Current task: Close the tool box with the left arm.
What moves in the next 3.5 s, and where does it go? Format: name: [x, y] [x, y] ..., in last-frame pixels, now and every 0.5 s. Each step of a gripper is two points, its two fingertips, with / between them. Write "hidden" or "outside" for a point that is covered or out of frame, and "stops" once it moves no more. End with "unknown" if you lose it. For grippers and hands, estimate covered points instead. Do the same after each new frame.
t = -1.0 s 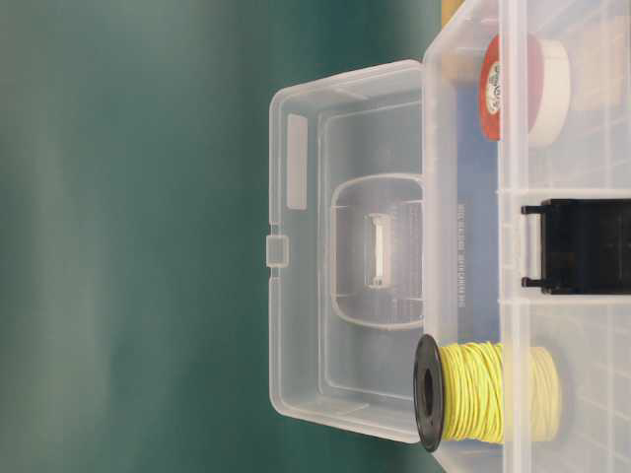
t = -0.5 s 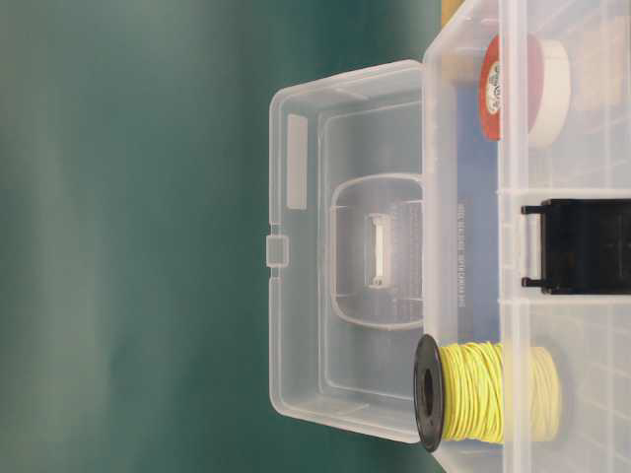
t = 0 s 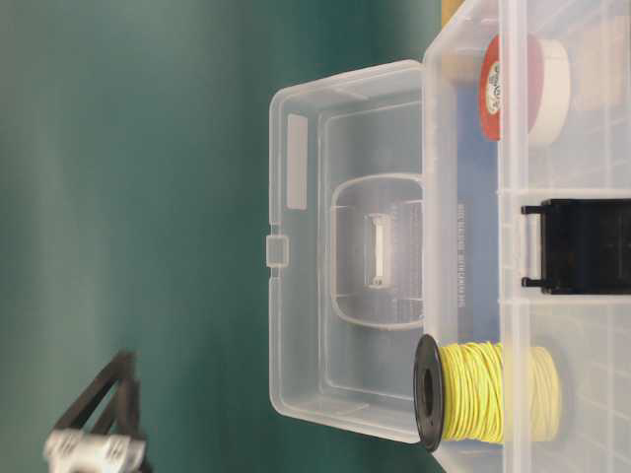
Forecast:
clear plastic toolbox lid: [348, 251] [348, 251] [348, 251] [338, 251] [367, 245] [396, 238] [413, 238] [427, 241]
black robot gripper: [127, 351]/[134, 354] [240, 279]/[246, 284] [305, 274]/[311, 280] [277, 262]/[283, 268] [273, 280]/[282, 291] [271, 298]/[282, 315] outside outside

